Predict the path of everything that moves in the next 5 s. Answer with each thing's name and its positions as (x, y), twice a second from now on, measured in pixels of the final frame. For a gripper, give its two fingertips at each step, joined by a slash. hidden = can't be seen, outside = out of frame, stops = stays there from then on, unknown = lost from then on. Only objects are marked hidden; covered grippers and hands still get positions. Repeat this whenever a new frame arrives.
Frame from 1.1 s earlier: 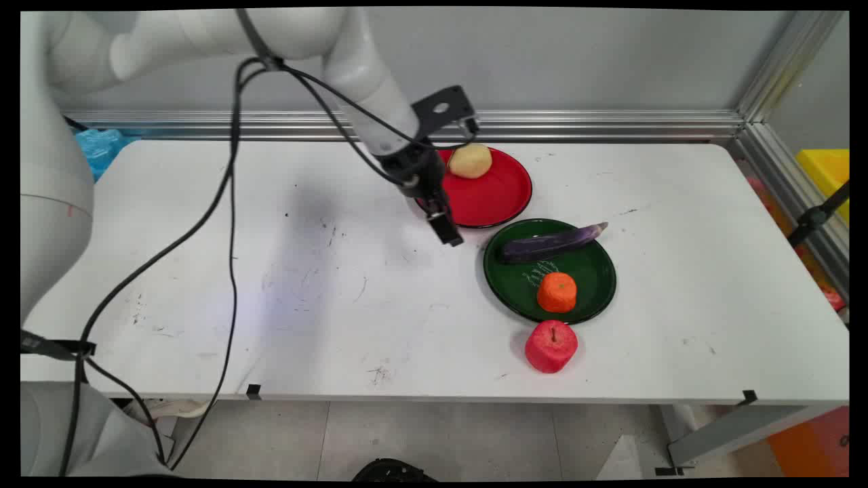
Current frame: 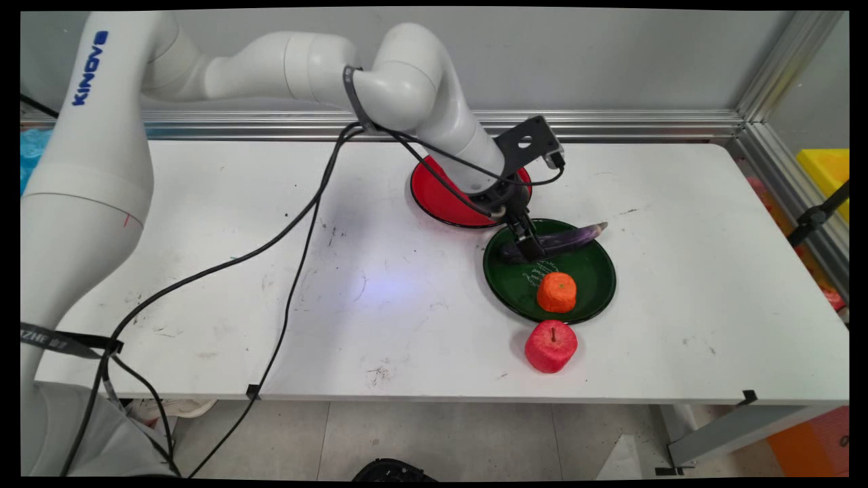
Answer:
purple eggplant: (552, 244) (552, 244) (551, 243) (551, 242) (556, 232) (544, 213) (519, 193) (504, 181) (502, 173) (501, 174) (499, 180)
gripper: (534, 259)/(523, 233) (535, 261)/(524, 238) (532, 260)/(523, 239) (530, 258)/(521, 240) (533, 249)/(525, 231) (521, 228)/(513, 211) (497, 207)/(489, 190) (483, 193)/(475, 177) (480, 187)/(473, 171) (483, 188)/(474, 170) (488, 197)/(477, 172)

